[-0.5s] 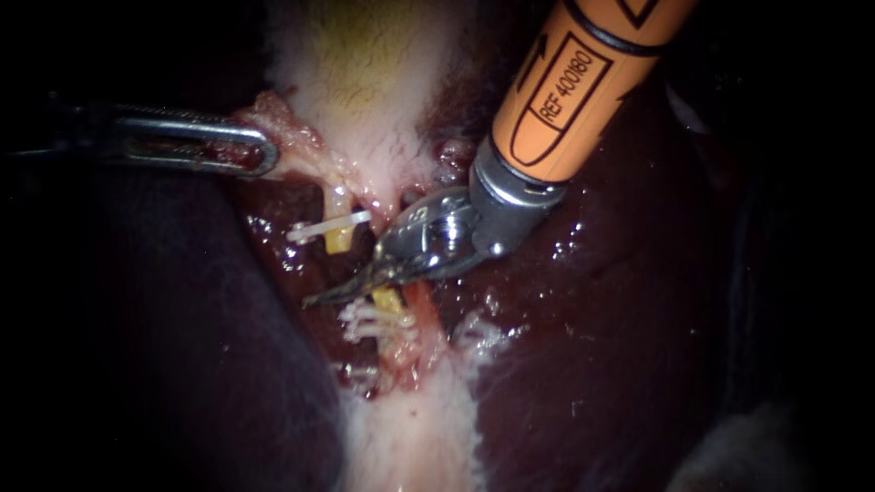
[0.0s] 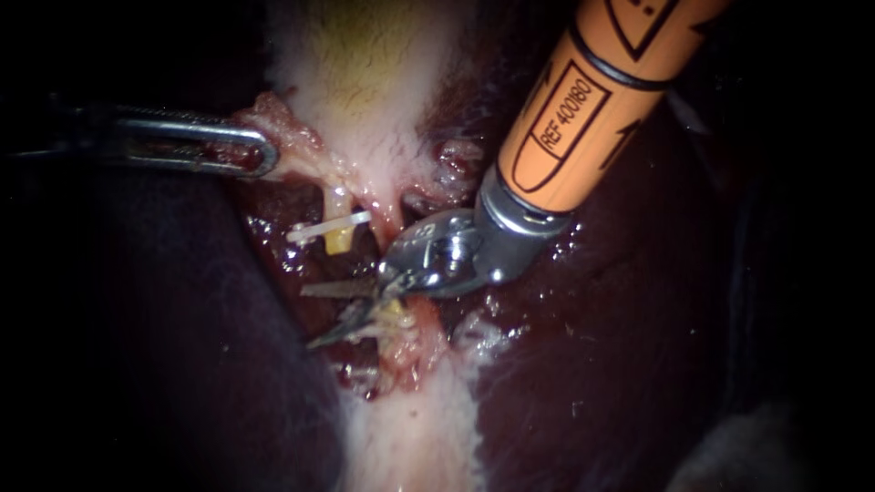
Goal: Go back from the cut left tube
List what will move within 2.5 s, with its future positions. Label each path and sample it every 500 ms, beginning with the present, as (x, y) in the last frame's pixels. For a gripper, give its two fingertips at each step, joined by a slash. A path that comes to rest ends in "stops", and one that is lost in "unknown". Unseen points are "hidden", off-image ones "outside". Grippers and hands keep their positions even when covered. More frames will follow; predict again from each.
yellowish gallbladder with clipped duct: (364, 93) (364, 93) (364, 93) (368, 92) (378, 93) (384, 94)
left gripper: (272, 146)/(276, 157) (271, 145)/(275, 156) (269, 142)/(273, 153) (279, 142)/(283, 153) (304, 145)/(308, 156) (320, 150)/(324, 161)
right gripper: (301, 290)/(308, 346) (344, 294)/(350, 358) (498, 265)/(494, 347) (536, 251)/(545, 329) stops

